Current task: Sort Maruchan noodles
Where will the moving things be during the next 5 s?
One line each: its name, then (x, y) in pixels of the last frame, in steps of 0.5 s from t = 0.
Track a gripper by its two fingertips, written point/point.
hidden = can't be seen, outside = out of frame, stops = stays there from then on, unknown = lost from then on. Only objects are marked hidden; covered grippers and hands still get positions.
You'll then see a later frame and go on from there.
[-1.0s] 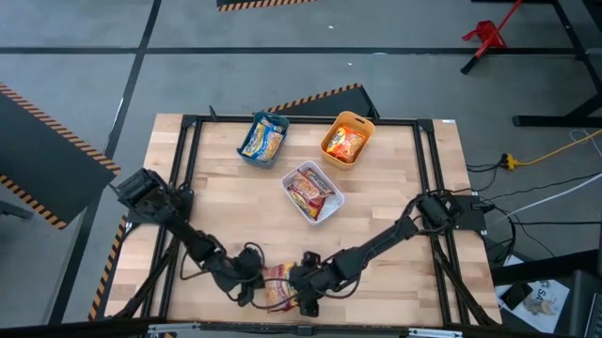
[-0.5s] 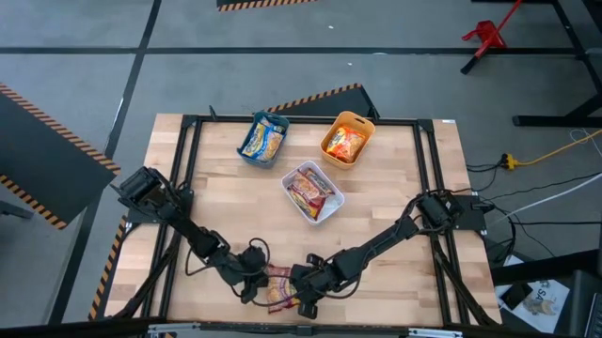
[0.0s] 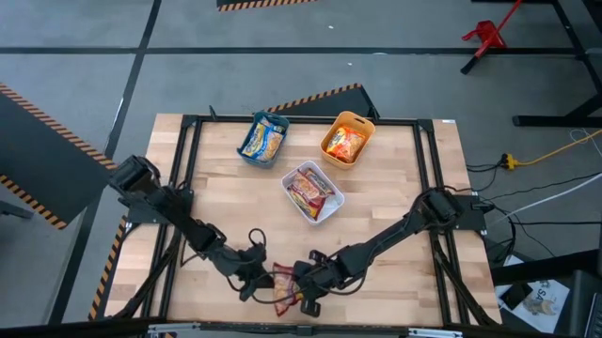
red Maruchan noodle packet: (287, 287) (296, 260) (301, 217) (304, 188) (307, 193) (308, 195) (309, 195) (311, 195) (316, 194) stops
robot's left gripper: (275, 283)/(275, 287) (284, 265)/(284, 268) (295, 222)/(296, 224) (286, 210)/(287, 212) (281, 220)/(282, 223) (281, 222)/(282, 225) (281, 222)/(281, 225) (283, 216)/(284, 219) (282, 203)/(282, 205) (241, 175)/(239, 179) (230, 185)/(227, 189)
robot's right gripper: (297, 287)/(297, 286) (307, 263)/(307, 262) (316, 205)/(316, 205) (320, 180)/(320, 179) (324, 188)/(325, 186) (323, 187)/(324, 176) (299, 191)/(300, 183) (304, 192)/(306, 186) (309, 168)/(311, 161) (376, 130)/(379, 122) (397, 154)/(398, 149)

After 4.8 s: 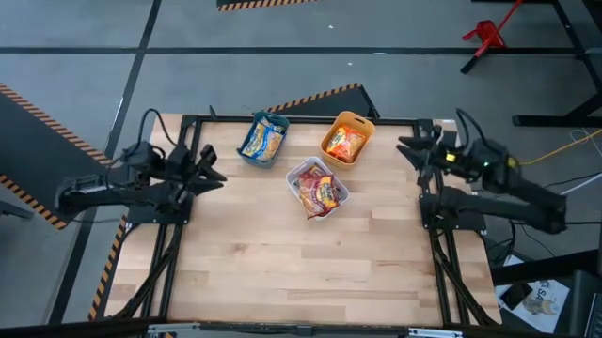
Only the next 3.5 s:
robot's left gripper: (225, 178)/(222, 183) (233, 199)/(230, 202) (236, 211)/(233, 215) (237, 218)/(235, 221) stops
robot's right gripper: (395, 145)/(397, 139) (379, 170)/(380, 166) (375, 180)/(376, 176) (373, 189)/(374, 184) (373, 197)/(372, 191) stops

